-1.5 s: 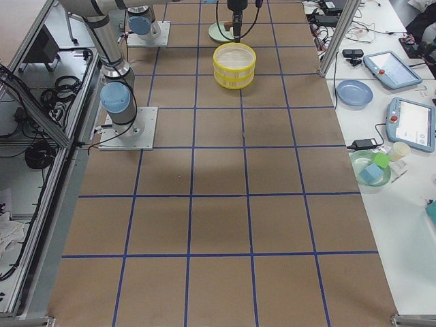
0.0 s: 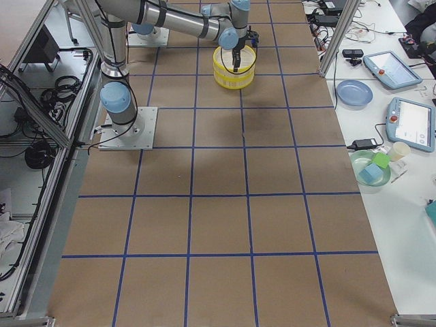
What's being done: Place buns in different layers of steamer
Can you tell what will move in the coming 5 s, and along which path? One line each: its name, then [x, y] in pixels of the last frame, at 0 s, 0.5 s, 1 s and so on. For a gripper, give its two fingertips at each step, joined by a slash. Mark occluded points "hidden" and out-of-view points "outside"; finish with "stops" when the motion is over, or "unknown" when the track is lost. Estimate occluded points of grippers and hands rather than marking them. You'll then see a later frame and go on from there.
yellow upper steamer layer: [234, 60] [235, 60] [235, 59] [235, 58] [233, 58] [229, 58] [225, 57] [223, 57] [223, 56] [224, 57] [231, 59]

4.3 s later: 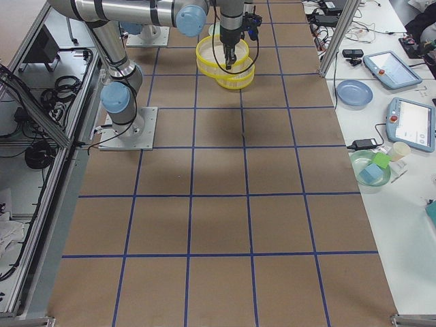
yellow upper steamer layer: [222, 56] [228, 58] [232, 59] stops
brown bun: hidden hidden hidden hidden hidden hidden [231, 25] hidden [244, 25] [240, 38] [234, 52]
left gripper: [228, 69]/[228, 66] [234, 71]/[234, 68] [236, 72]/[236, 69] [236, 73]/[236, 69] [236, 74]/[236, 69] [238, 63]/[238, 58] [238, 42]/[238, 37] [231, 38]/[231, 34] [229, 41]/[229, 37] [229, 42]/[229, 38] [231, 44]/[231, 40]
right gripper: outside outside outside outside outside outside [233, 24]/[233, 20] [241, 20]/[241, 15] [244, 27]/[245, 22] [240, 40]/[240, 35] [237, 47]/[237, 42]

